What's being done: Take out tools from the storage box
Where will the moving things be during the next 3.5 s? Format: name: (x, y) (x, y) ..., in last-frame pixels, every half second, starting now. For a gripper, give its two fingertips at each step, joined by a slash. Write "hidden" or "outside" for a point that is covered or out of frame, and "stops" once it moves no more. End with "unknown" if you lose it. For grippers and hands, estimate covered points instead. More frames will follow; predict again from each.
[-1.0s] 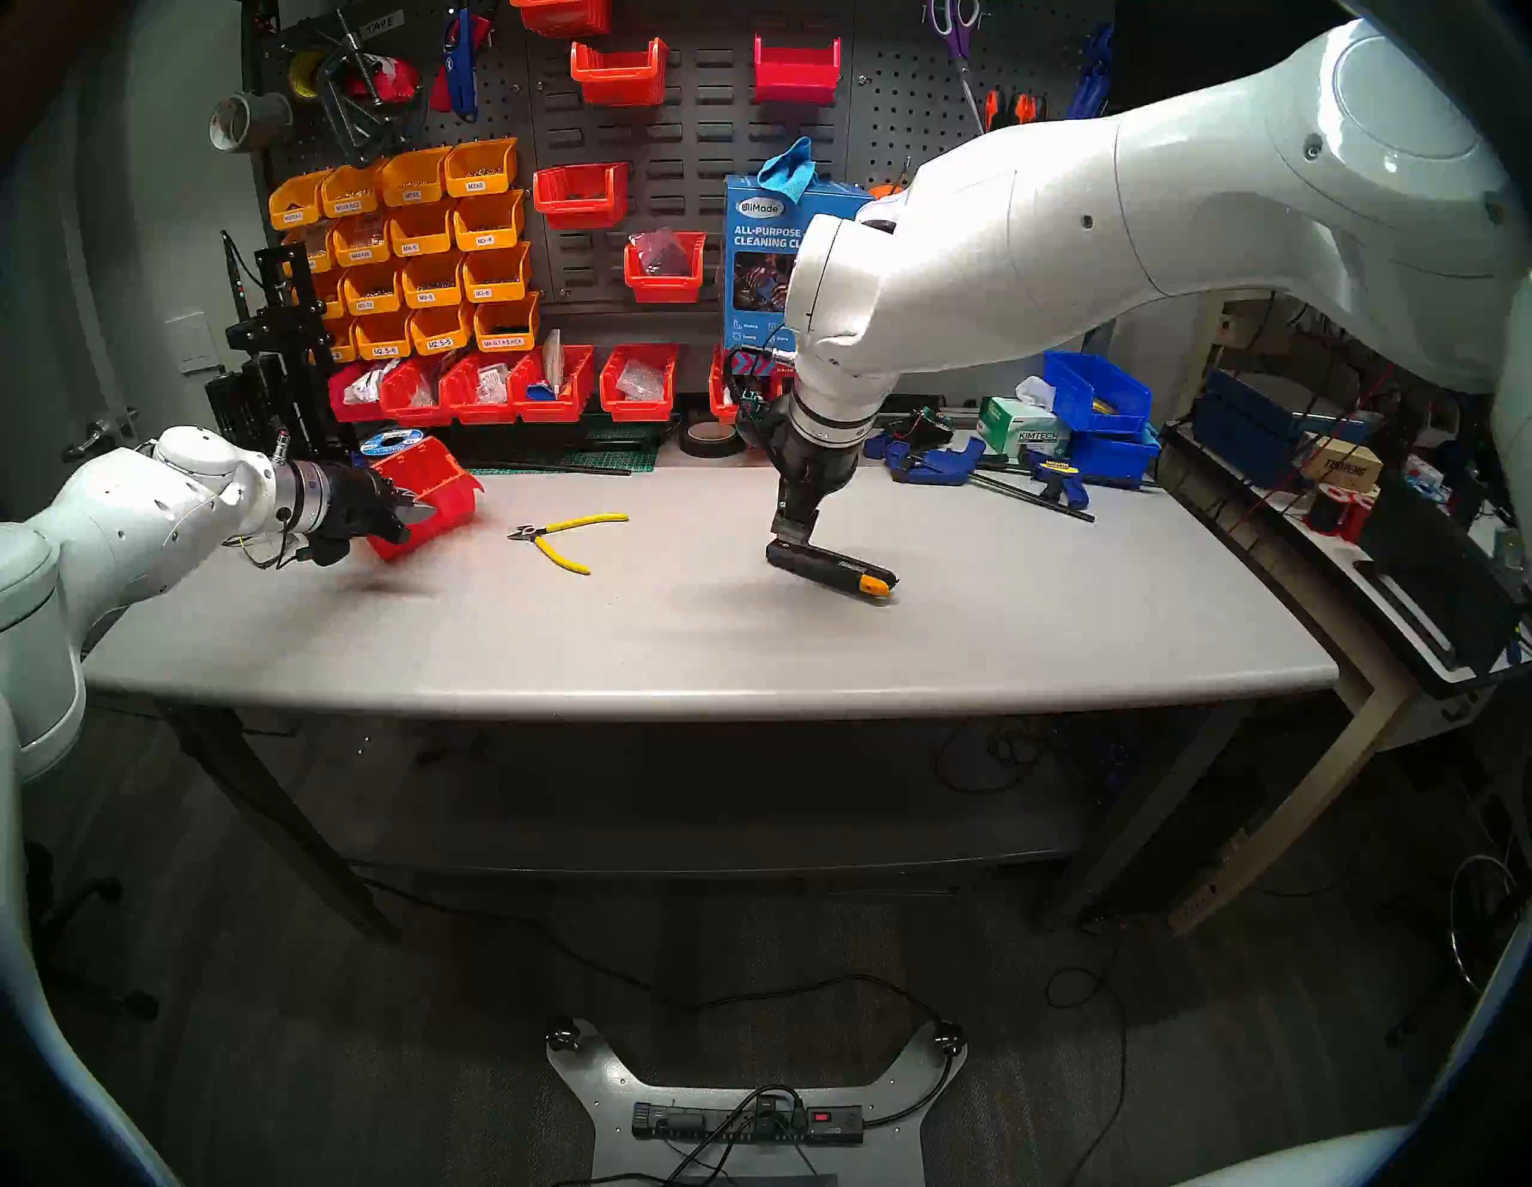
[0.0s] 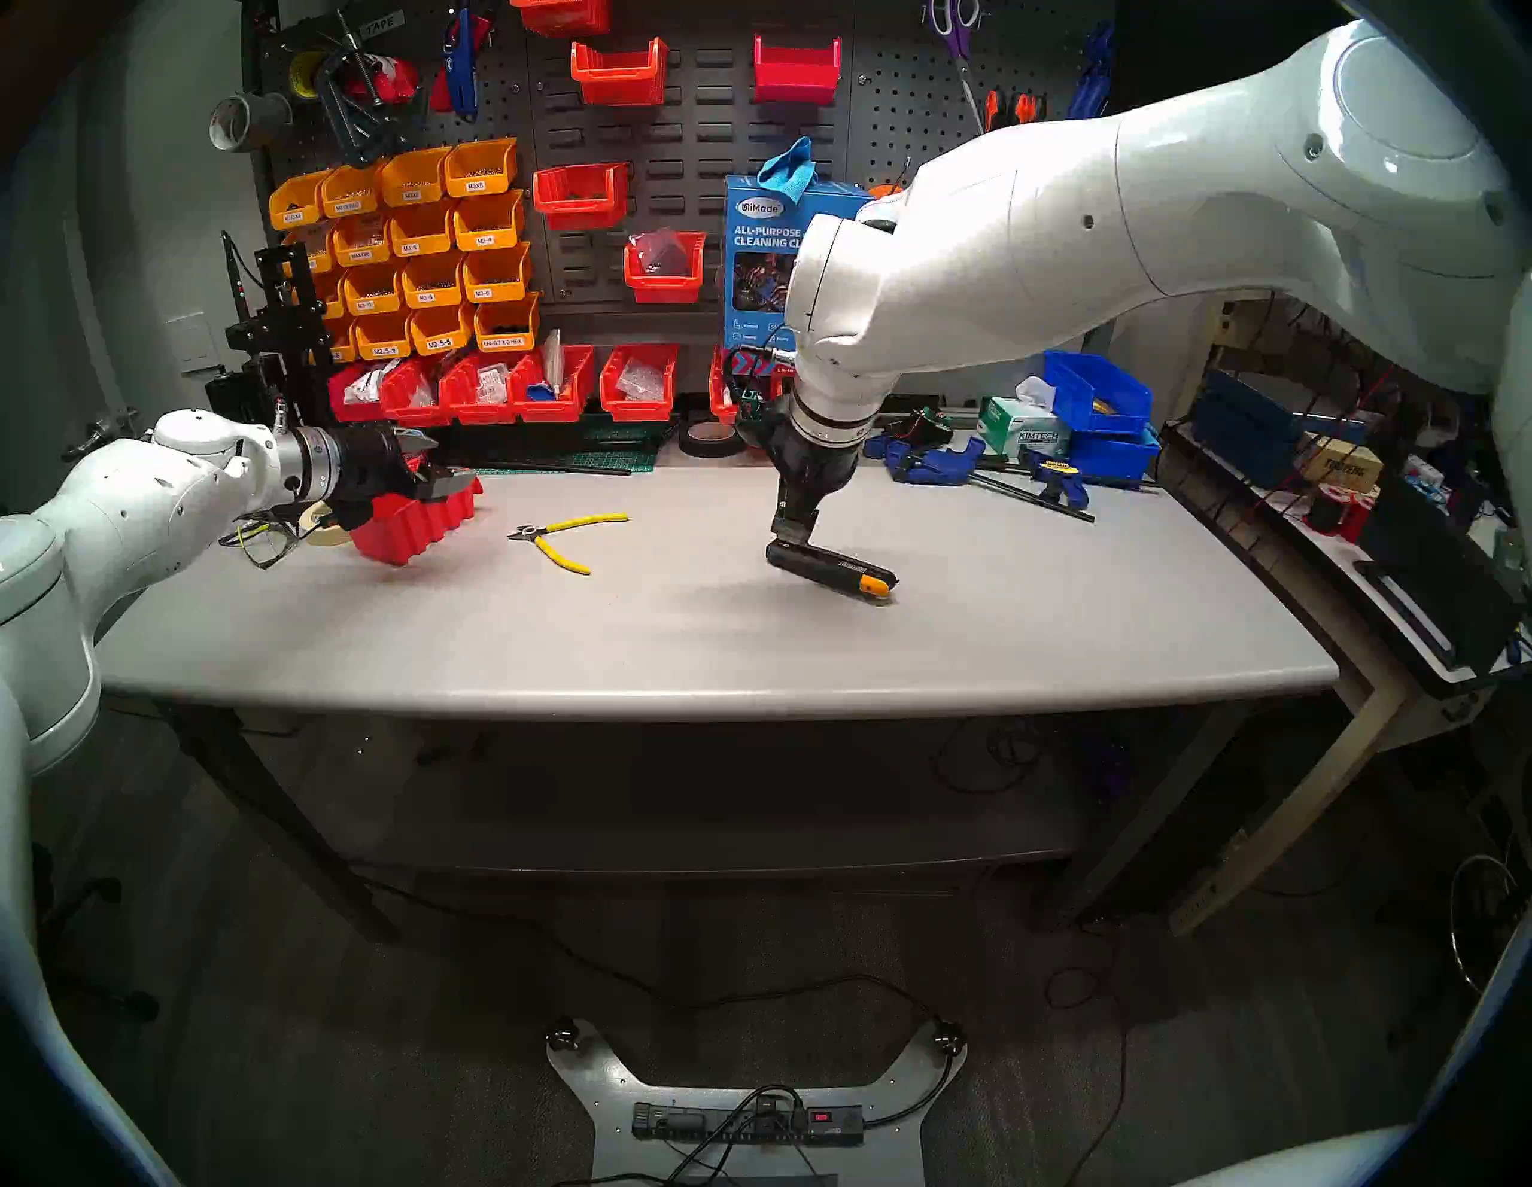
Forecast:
robot's left gripper: (447, 465)/(408, 435) (491, 331)/(447, 313) (533, 300)/(486, 298) (530, 312)/(481, 317) stops
robot's right gripper: (816, 460)/(795, 518) (816, 459)/(795, 518) (816, 459)/(795, 518) (805, 440)/(780, 496) (805, 426)/(757, 461) (814, 438)/(754, 446) (839, 446)/(776, 441) (858, 449)/(796, 441)

